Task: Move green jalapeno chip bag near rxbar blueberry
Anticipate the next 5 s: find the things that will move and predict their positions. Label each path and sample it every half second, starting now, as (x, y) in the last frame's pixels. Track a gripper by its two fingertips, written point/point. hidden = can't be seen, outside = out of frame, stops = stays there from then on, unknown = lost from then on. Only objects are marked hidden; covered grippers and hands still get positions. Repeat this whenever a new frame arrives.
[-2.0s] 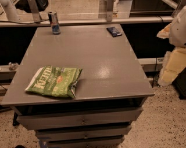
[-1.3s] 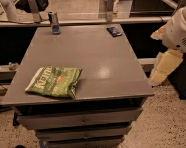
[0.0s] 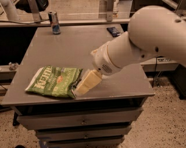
green jalapeno chip bag: (55, 82) (55, 82) (52, 82) (50, 81) (58, 75) (74, 66) (99, 53) (98, 53) (107, 52) (117, 50) (125, 47)
robot gripper with yellow fingers: (77, 93)/(92, 53) (65, 97)/(81, 60) (60, 94)/(72, 68) (60, 88)/(64, 76) (67, 80)/(69, 76) (82, 70)/(83, 67) (105, 55)/(106, 53) (105, 56)/(106, 54) (113, 55)/(114, 53) (123, 52)/(124, 50) (131, 48)/(132, 46)

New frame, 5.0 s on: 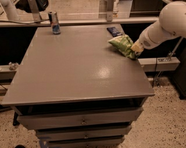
green jalapeno chip bag: (125, 47) (130, 42) (129, 39) (126, 38) (125, 40) (123, 42) (123, 43) (123, 45) (124, 47) stops
robot gripper with yellow fingers: (131, 48)/(132, 46) (135, 44)/(136, 42) (135, 40)/(135, 38) (132, 38)/(133, 36) (130, 41)/(131, 39) (128, 43)/(129, 41) (127, 44)/(128, 42) (125, 48)/(131, 39) (123, 52)/(134, 35) (126, 49)/(141, 28) (129, 48)/(149, 23)

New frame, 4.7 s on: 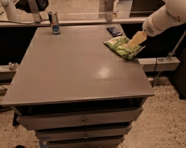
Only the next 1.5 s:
robot gripper with yellow fingers: (127, 47)/(143, 25) (130, 48)/(152, 22) (138, 54)/(160, 25) (150, 63)/(163, 29)

